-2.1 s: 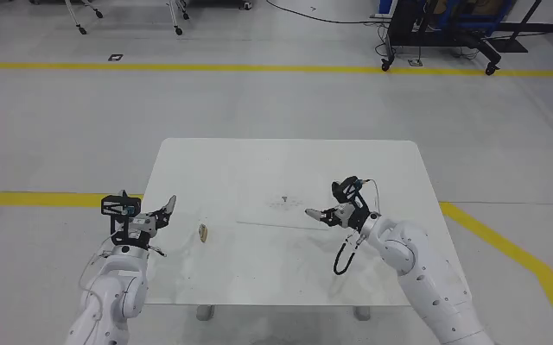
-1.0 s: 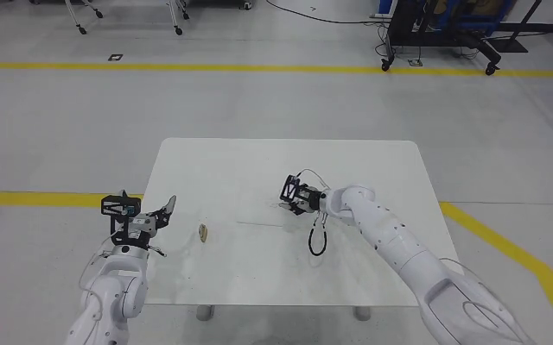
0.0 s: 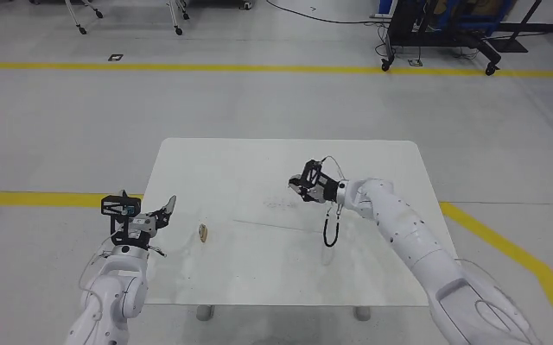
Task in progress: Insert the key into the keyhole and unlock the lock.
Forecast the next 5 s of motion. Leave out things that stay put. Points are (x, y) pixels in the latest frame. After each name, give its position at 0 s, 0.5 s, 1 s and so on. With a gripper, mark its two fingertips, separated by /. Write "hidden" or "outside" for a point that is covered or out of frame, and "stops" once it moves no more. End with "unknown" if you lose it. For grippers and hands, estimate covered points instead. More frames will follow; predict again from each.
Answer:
small silver key: (290, 185) (318, 176) (321, 171) (317, 167) (301, 172) (291, 181) (282, 191) (275, 200) (274, 201) (269, 198) (269, 215)
robot's left gripper: (124, 192)/(180, 198) (124, 192)/(180, 198) (176, 198)/(211, 206) (208, 202)/(211, 198) (254, 210)/(236, 207) (265, 205)/(267, 213) (272, 199)/(276, 204) (272, 200)/(274, 202) (272, 202)/(272, 202) (265, 198)/(266, 198) (266, 215)/(266, 215)
robot's right gripper: (289, 184)/(289, 184) (321, 171)/(321, 170) (324, 168)/(324, 168) (328, 162)/(328, 162) (303, 169)/(303, 169) (289, 181)/(288, 181) (279, 190)/(279, 190) (276, 195)/(276, 195) (276, 196)/(276, 196) (279, 203)/(275, 197) (287, 217)/(287, 205)

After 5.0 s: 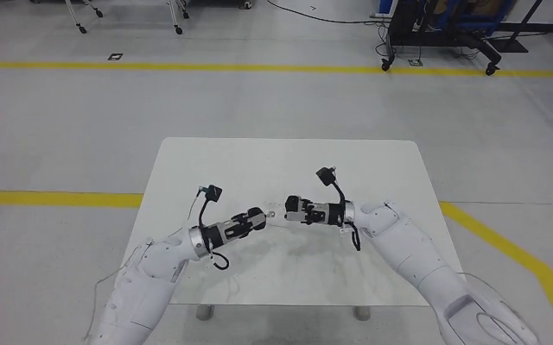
small silver key: (269, 215) (269, 225) (273, 227) (273, 227) (273, 228) (284, 215) (295, 202) stops
robot's left gripper: (266, 215)/(266, 215) (266, 225)/(266, 226) (269, 229)/(269, 229) (270, 230)/(270, 230) (267, 225)/(270, 228) (246, 211)/(254, 221) (212, 201)/(241, 227) (193, 223)/(230, 247) (198, 227)/(219, 238) (198, 227)/(215, 234) (208, 228)/(208, 228)
robot's right gripper: (287, 217)/(287, 205) (278, 221)/(278, 219) (278, 227)/(277, 225) (274, 230)/(274, 229) (274, 228)/(274, 228) (300, 200)/(300, 200) stops

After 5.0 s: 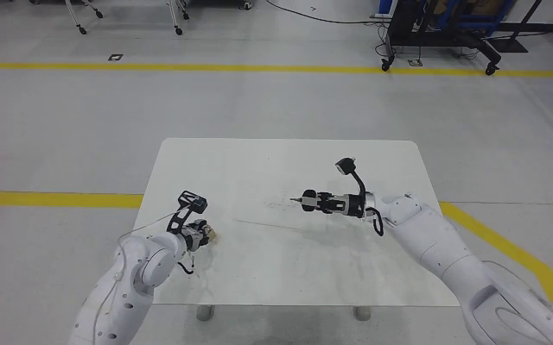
small silver key: (297, 199) (297, 199) (287, 198) (283, 189) (279, 180) (273, 185) (266, 198) (264, 201) (263, 201) (262, 200) (262, 197)
brass padlock: (208, 233) (220, 208) (227, 202) (234, 198) (240, 195) (245, 190) (249, 190) (251, 192) (251, 192) (251, 192) (248, 189)
robot's left gripper: (208, 228)/(208, 228) (220, 201)/(220, 201) (230, 191)/(230, 191) (245, 186)/(245, 186) (250, 187)/(250, 187) (250, 184)/(250, 184) stops
robot's right gripper: (300, 200)/(300, 200) (300, 200)/(300, 200) (290, 198)/(290, 198) (287, 177)/(287, 177) (280, 178)/(280, 178) (276, 183)/(276, 184) (268, 202)/(268, 202) (267, 202)/(267, 202) (267, 201)/(267, 202) (264, 200)/(264, 201) (265, 196)/(265, 196)

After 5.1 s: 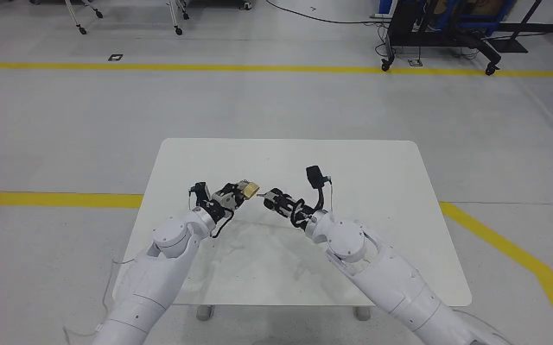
robot's right gripper: (266, 194)/(266, 194) (267, 191)/(267, 191) (260, 196)/(260, 196) (264, 190)/(265, 191) (263, 191)/(263, 191) (260, 192)/(261, 192) (249, 188)/(263, 206) (264, 180)/(263, 213) (260, 186)/(259, 204) (261, 194)/(261, 194) (268, 189)/(267, 189)

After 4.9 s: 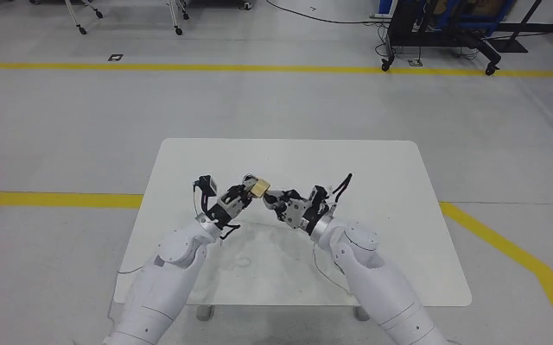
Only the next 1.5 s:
small silver key: (266, 192) (270, 189) (292, 217) (290, 217)
brass padlock: (257, 185) (258, 187) (284, 210) (283, 210)
robot's left gripper: (259, 179)/(259, 179) (256, 182)/(256, 182) (282, 204)/(282, 204) (253, 201)/(271, 178)
robot's right gripper: (266, 191)/(265, 191) (294, 162)/(283, 187) (338, 142)/(313, 180) (335, 145)/(312, 182)

